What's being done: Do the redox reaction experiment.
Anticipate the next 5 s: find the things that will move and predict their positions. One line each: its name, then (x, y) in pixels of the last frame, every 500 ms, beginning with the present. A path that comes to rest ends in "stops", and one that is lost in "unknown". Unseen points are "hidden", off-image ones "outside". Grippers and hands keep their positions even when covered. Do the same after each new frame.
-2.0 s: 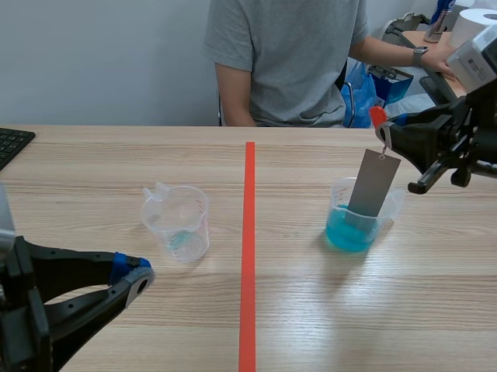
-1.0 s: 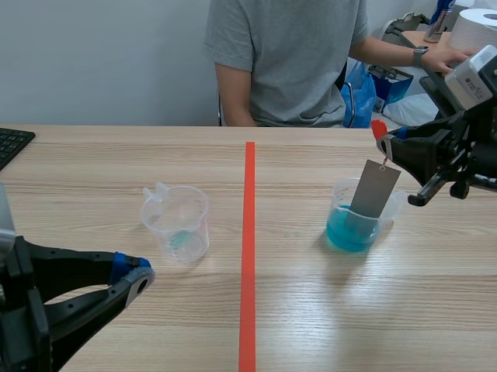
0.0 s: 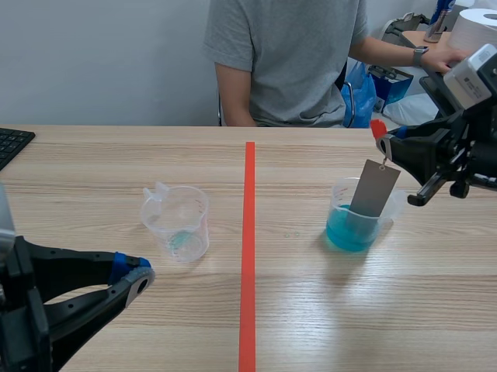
metal strip with red clip: (372, 190) (372, 160) (387, 131) (389, 114) (391, 103) (391, 98) stops
robot's left gripper: (136, 270) (136, 271) (136, 271) (136, 271) (136, 271) (136, 271) (136, 271) (171, 226) (242, 163) (298, 145) (309, 146)
robot's right gripper: (386, 143) (396, 105) (405, 69) (416, 32) (419, 23) (419, 23) (419, 21) (419, 20) stops

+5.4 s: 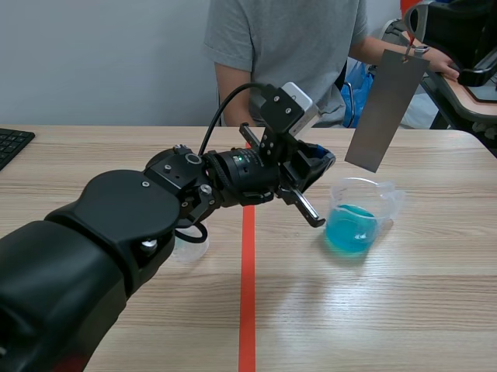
metal strip with red clip: (390, 95) (390, 95) (390, 95) (390, 95) (389, 95) (389, 95) (389, 95) (389, 95) (378, 76) (364, 52) (337, 39)
robot's left gripper: (324, 155) (325, 156) (325, 156) (314, 165) (277, 170) (181, 209) (128, 269) (128, 258) stops
robot's right gripper: (419, 17) (419, 17) (419, 17) (419, 17) (419, 16) (419, 16) (419, 16) (419, 16) (419, 16) outside outside

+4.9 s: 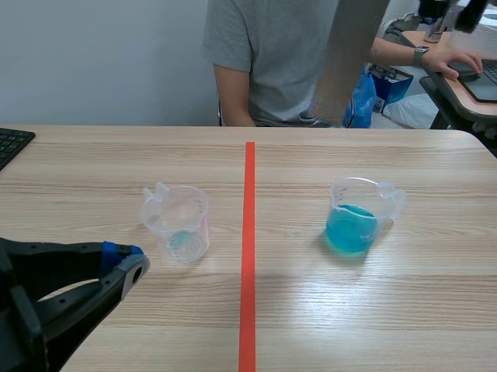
metal strip with red clip: (353, 33) (273, 65) (194, 97) (155, 108) (142, 119) (139, 135) (142, 139) (155, 149) (170, 169) (177, 179) (178, 190)
robot's right gripper: outside outside (176, 17) (129, 28) (123, 52) (116, 61) (117, 75) (128, 85) (158, 124) (164, 133) (161, 147)

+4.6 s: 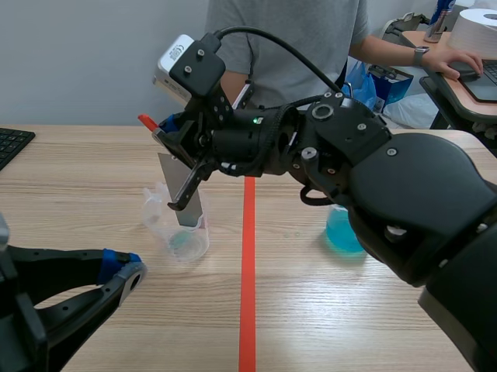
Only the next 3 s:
metal strip with red clip: (177, 179) (178, 193) (141, 219) stops
robot's left gripper: (126, 267) (126, 268) (126, 268) (126, 267) (118, 245) (88, 150) (91, 162)
robot's right gripper: (164, 134) (167, 148) (120, 176) (155, 164) (301, 126) (404, 159) (456, 151)

